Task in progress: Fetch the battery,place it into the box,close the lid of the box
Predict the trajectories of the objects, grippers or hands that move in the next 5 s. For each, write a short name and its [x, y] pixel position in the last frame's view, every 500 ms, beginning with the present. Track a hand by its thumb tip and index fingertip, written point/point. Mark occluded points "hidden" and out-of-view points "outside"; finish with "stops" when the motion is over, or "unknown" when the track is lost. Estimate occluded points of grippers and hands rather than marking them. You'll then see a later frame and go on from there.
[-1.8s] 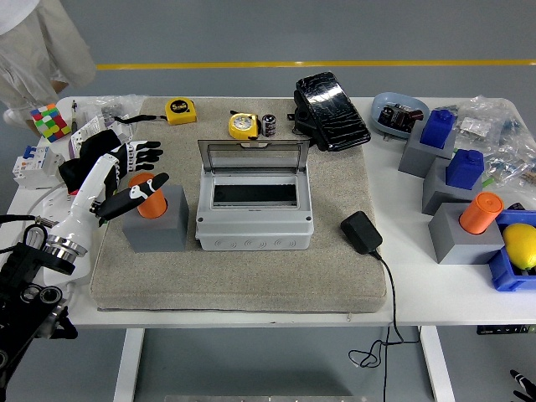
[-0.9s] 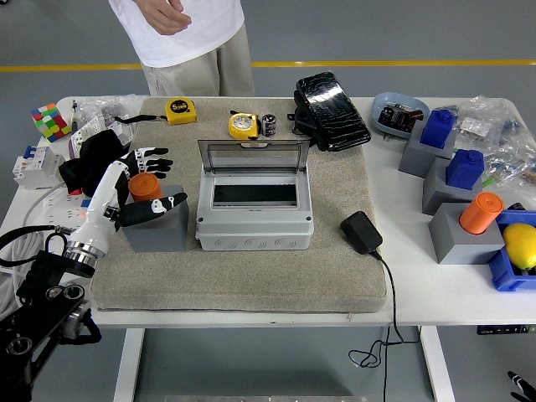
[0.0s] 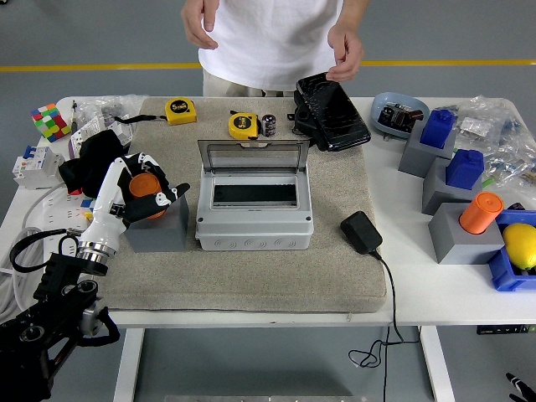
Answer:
orange cylindrical battery: [148, 196] [153, 188] [202, 173] [245, 189] [258, 184] [262, 179] [253, 189] [245, 195] stops
left robot hand: [188, 186]/[167, 183] [192, 172]/[173, 177] [250, 181]/[226, 168] [278, 212]/[272, 183] [284, 209]/[286, 177] [288, 205]/[292, 173] [301, 204]/[296, 171] [290, 193]/[281, 162] [247, 177]/[243, 150] [240, 185]/[237, 151] [253, 192]/[247, 149]
human hand on the left: [209, 29]/[216, 46] [183, 49]/[183, 58] [194, 42]/[199, 46] [192, 51]/[197, 56] [191, 55]/[196, 59] [190, 57]/[195, 61] [191, 58]/[195, 62] stops
human hand on the right: [339, 61]/[327, 77] [305, 133]/[319, 166] [294, 156]/[312, 193] [294, 157]/[312, 195] [294, 157]/[312, 195] [293, 157]/[312, 195] [294, 157]/[312, 195] [294, 159]/[312, 195] [293, 163]/[312, 195] [293, 166]/[312, 194] [294, 179]/[312, 194]

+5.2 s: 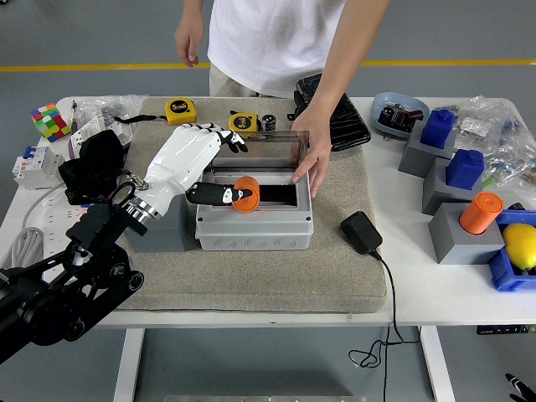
orange cylindrical battery: [245, 194] [245, 194] [253, 193] [258, 185] [261, 181] [262, 183] [263, 193] [262, 193] [262, 193] [264, 195] [268, 200]
light grey plastic box: [255, 208] [255, 208] [255, 208] [254, 207] [253, 206] [253, 206] [254, 208] [254, 208] [254, 208] [257, 210] [264, 215]
transparent hinged box lid: [254, 152] [254, 152] [254, 151] [254, 150] [253, 148] [253, 150] [254, 155] [254, 156] [254, 157] [256, 162] [259, 171]
left robot hand: [251, 193]/[247, 151] [250, 192]/[248, 152] [255, 188]/[252, 147] [258, 171]/[255, 140] [260, 160]/[257, 135] [259, 157]/[257, 128] [262, 142]/[254, 101] [264, 121]/[250, 92] [259, 133]/[250, 122] [262, 162]/[254, 147] [262, 182]/[257, 163]
human hand on the right: [294, 180]/[312, 194] [294, 180]/[312, 194] [301, 183]/[312, 193] [304, 184]/[312, 193] [303, 184]/[312, 193] [303, 185]/[312, 194] [304, 186]/[312, 194] [306, 180]/[311, 195] [304, 163]/[311, 194] [296, 155]/[312, 191] [294, 159]/[314, 188]

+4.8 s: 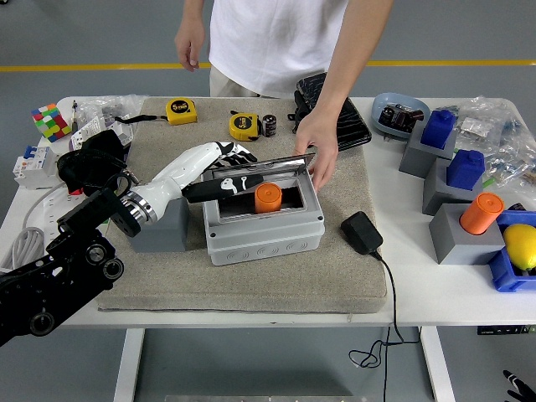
orange cylindrical battery: [268, 199] [269, 201] [270, 202] [271, 201] [264, 191] [263, 188] stops
light grey plastic box: [263, 214] [265, 216] [267, 217] [267, 217] [256, 204] [254, 200] stops
transparent hinged box lid: [259, 168] [260, 174] [262, 178] [263, 191] [256, 186] [254, 183] stops
left robot hand: [262, 178]/[256, 160] [262, 188]/[257, 168] [265, 194]/[261, 172] [268, 205]/[264, 183] [254, 168]/[257, 148] [207, 116]/[210, 101] [157, 72]/[159, 63] [127, 65]/[132, 58] [110, 61]/[114, 53] [100, 56]/[105, 48] [92, 54]/[98, 46]
right robot hand: [503, 371]/[507, 391] [502, 373]/[507, 392] [503, 373]/[507, 393] [503, 373]/[507, 393] [503, 374]/[508, 394] [505, 372]/[510, 392] [509, 369]/[513, 390] [513, 366]/[517, 386] [510, 364]/[513, 384] [511, 359]/[514, 379] [512, 356]/[514, 376]
human hand on the left: [193, 64]/[198, 69] [193, 64]/[198, 69] [193, 64]/[198, 69] [214, 144]/[204, 156] [225, 154]/[207, 164] [164, 85]/[151, 91] [102, 18]/[95, 22] outside outside outside outside
human hand on the right: [296, 157]/[314, 188] [291, 162]/[315, 188] [290, 162]/[316, 187] [290, 162]/[315, 185] [292, 158]/[312, 190] [289, 134]/[304, 160] [284, 111]/[296, 128] outside outside outside outside

